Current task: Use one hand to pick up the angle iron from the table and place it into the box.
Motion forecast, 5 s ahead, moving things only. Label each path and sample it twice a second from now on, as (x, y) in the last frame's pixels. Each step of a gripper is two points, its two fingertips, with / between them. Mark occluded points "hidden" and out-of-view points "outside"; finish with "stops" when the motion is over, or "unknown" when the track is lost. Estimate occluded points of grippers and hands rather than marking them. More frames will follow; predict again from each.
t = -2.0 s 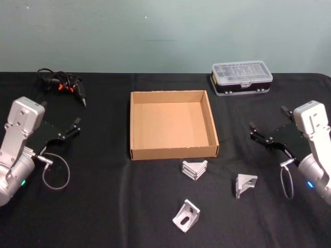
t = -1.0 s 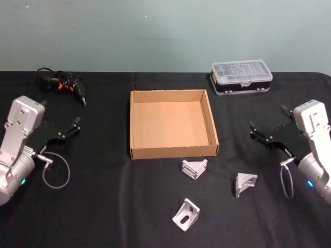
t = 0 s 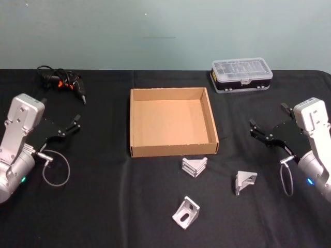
silver angle bracket: (245, 183) (245, 183) (245, 183) (245, 183) (245, 183) (245, 183) (245, 183) (245, 183) (246, 178) (242, 154) (217, 121)
robot's right gripper: (253, 123)/(282, 107) (253, 123)/(282, 107) (269, 137)/(301, 122) (257, 183)/(286, 166) (240, 187)/(267, 168) (235, 187)/(262, 170) (232, 187)/(259, 171) (233, 187)/(257, 172) (235, 185)/(255, 173) (231, 159)/(252, 147) (207, 125)/(227, 113)

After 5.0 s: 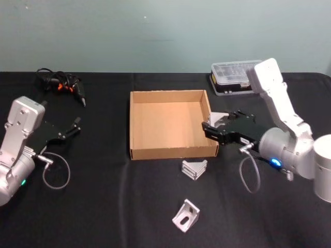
silver angle bracket: (217, 121) (199, 101) (198, 111) (197, 121) (197, 125) stops
robot's right gripper: (207, 125)/(227, 113) (188, 106)/(206, 96) (183, 107)/(201, 97) (181, 109)/(205, 96) (181, 109)/(206, 96) (194, 125)/(219, 109) (210, 171)/(234, 151) (202, 181)/(225, 160) (192, 176)/(215, 156) (189, 173)/(213, 154) (186, 173)/(210, 155)

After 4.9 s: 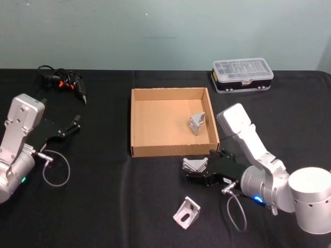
silver angle bracket: (194, 168) (194, 168) (194, 168) (194, 169) (190, 153) (184, 126) (173, 109) (171, 106) (170, 118) stops
robot's right gripper: (187, 173)/(211, 154) (183, 173)/(207, 155) (184, 172)/(205, 156) (188, 169)/(201, 159) (187, 166)/(201, 156) (179, 130)/(193, 121) (166, 112)/(180, 104) (164, 109)/(177, 102) (161, 110)/(180, 99) (158, 111)/(183, 98) (165, 117)/(191, 101)

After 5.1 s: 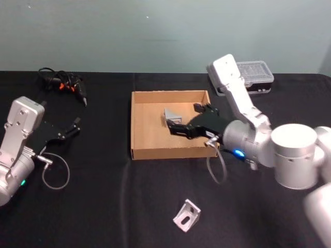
silver angle bracket: (186, 215) (186, 215) (186, 215) (186, 215) (186, 215) (186, 215) (186, 215) (188, 211) (188, 204) (183, 178) (179, 153)
robot's right gripper: (170, 122)/(195, 105) (193, 171)/(217, 147) (187, 209)/(208, 181) (185, 215)/(206, 188) (182, 213)/(203, 187) (182, 213)/(203, 187) (187, 207)/(198, 192) (192, 201)/(195, 198) (193, 194)/(195, 192) (190, 159)/(191, 157) (184, 134)/(186, 132)

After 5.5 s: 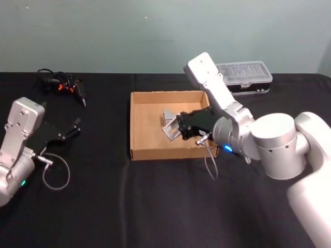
silver angle bracket: (174, 127) (172, 123) (171, 134) stops
robot's right gripper: (180, 116)/(182, 115) (177, 113)/(179, 111) (177, 113)/(181, 110) (170, 117)/(185, 106) (166, 121)/(190, 103) (178, 119)/(204, 101) (197, 117)/(227, 99) (200, 116)/(231, 99) stops

